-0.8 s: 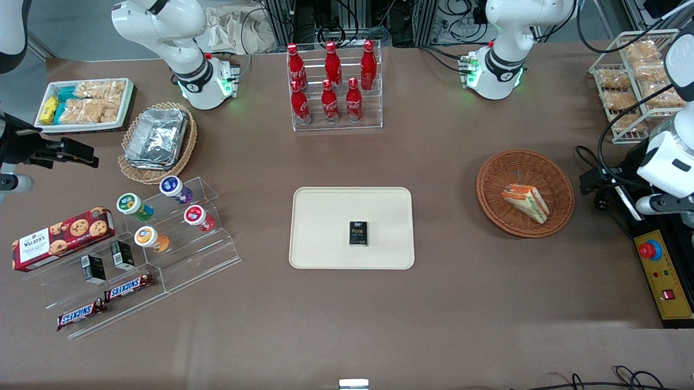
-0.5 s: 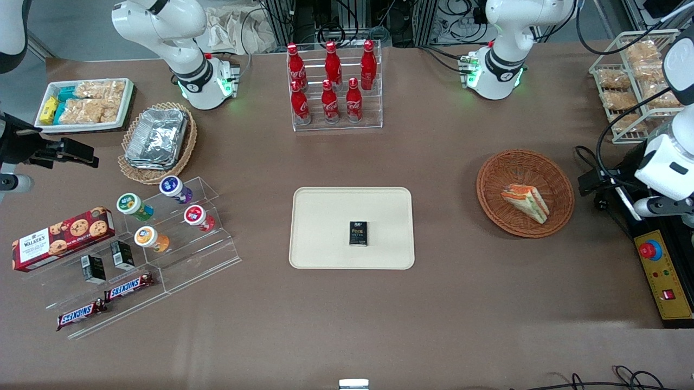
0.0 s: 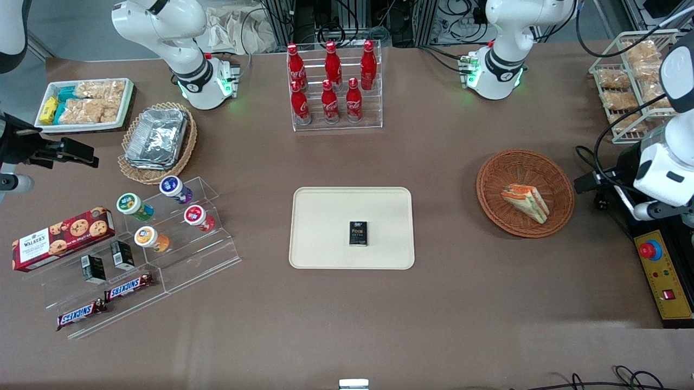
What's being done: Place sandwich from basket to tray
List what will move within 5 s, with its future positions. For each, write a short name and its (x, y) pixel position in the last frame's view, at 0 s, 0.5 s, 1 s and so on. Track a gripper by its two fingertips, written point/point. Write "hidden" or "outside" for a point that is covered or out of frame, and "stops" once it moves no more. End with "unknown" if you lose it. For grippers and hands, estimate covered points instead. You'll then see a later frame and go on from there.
wrapped triangular sandwich: (527, 202) (527, 202) (527, 202) (527, 202) (527, 202) (527, 202) (527, 202) (527, 202) (538, 201) (550, 200) (536, 200)
gripper: (577, 191)/(617, 182) (564, 200)/(587, 173) (547, 211)/(560, 185) (540, 214)/(551, 188) (531, 210)/(542, 186) (527, 209)/(537, 185) (523, 206)/(531, 188) (523, 201)/(526, 196) (528, 200)/(531, 196) (556, 194)/(560, 190) (533, 188)/(539, 186)

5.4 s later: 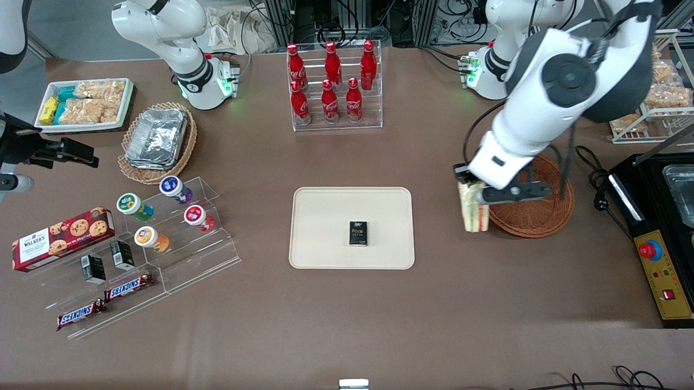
wrapped triangular sandwich: (474, 205) (430, 222) (406, 229) (401, 229) stops
gripper: (468, 186)/(476, 185) (423, 206)/(429, 206) (398, 213)/(404, 213) (398, 216)/(403, 216) (395, 218)/(402, 218) (386, 218)/(412, 217) (390, 223)/(420, 221) (425, 230)/(459, 225) (488, 223)/(524, 214) (507, 208)/(542, 196) (545, 210)/(585, 205)

